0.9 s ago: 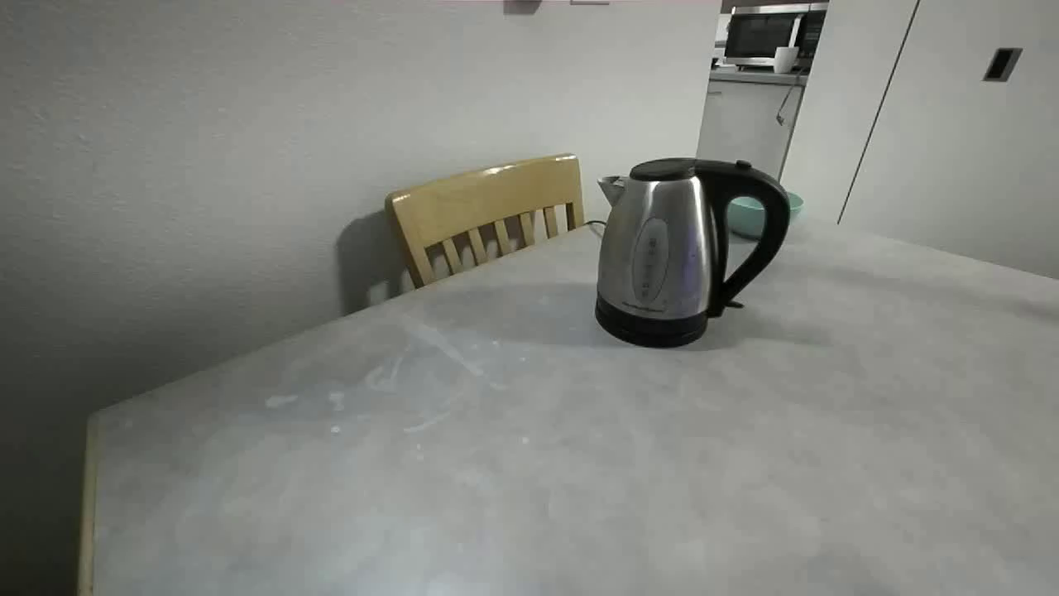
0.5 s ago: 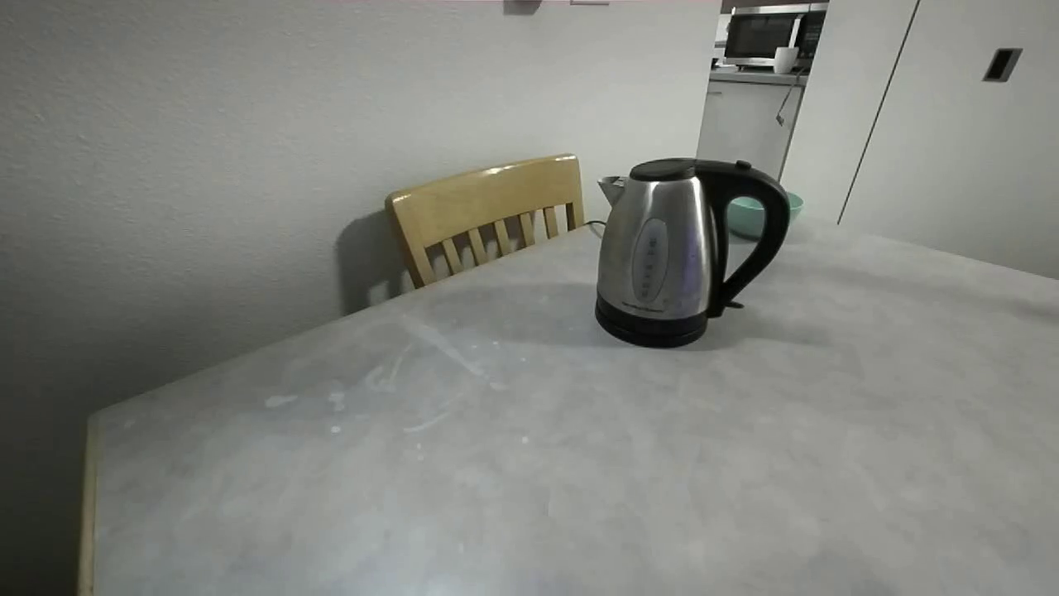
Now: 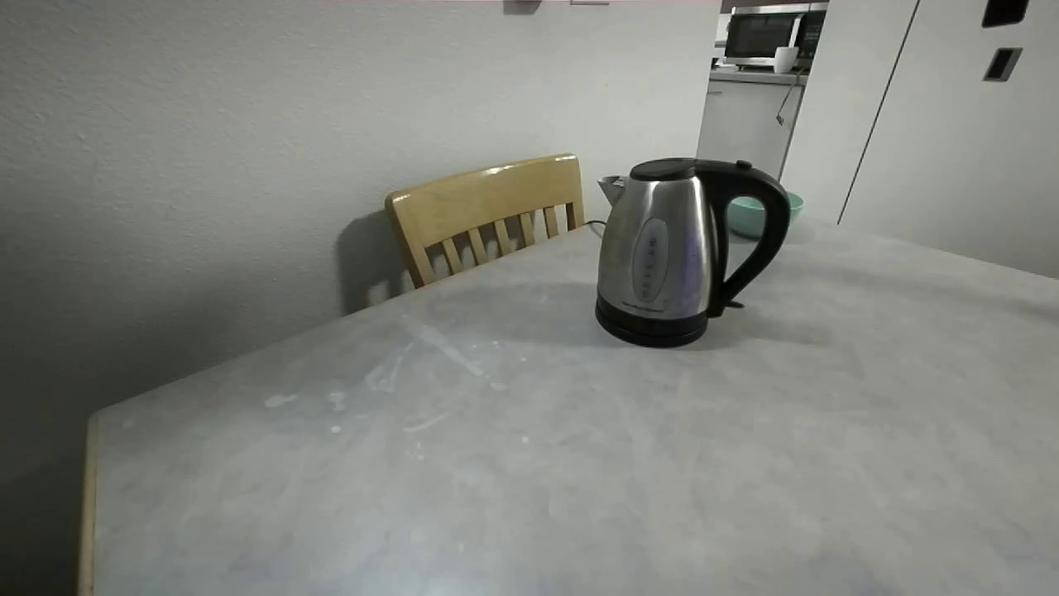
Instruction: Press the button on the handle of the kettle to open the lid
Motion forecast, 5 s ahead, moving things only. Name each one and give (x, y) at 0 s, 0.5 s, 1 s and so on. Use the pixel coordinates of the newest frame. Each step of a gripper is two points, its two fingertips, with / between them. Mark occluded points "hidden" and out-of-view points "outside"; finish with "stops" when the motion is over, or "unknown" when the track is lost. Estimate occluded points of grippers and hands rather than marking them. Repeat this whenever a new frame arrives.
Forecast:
gripper: outside/(998, 27) (883, 35)/(913, 59) (862, 42)/(892, 62) (805, 95)/(819, 100) (769, 111)/(771, 112) (759, 118)/(759, 118) (741, 164)/(741, 164) (738, 164)/(738, 164) (727, 152)/(727, 153) (727, 129)/(727, 129) (750, 112)/(750, 112)

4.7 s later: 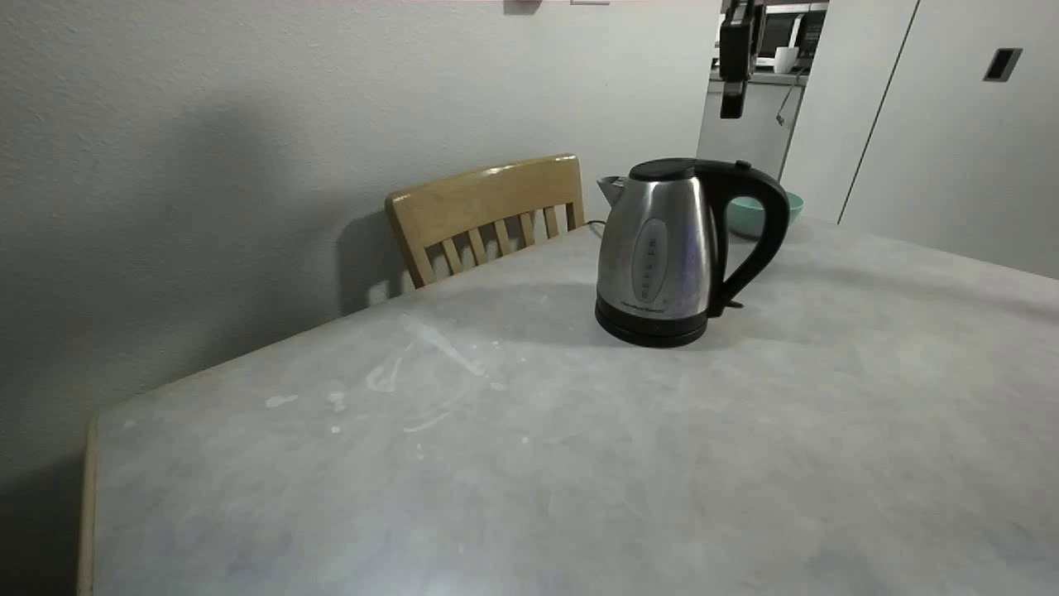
black kettle lid: (665, 167) (665, 167) (665, 167) (665, 167) (665, 167) (667, 164) (677, 151) (686, 137) stops
gripper: (730, 119)/(730, 119) (763, 116)/(763, 116) (768, 144)/(768, 144) (774, 178)/(774, 178) (760, 170)/(760, 170) (746, 146)/(746, 146) (744, 166)/(744, 166) (743, 166)/(743, 166) (737, 145)/(737, 145) (749, 90)/(749, 90) (760, 81)/(756, 84)

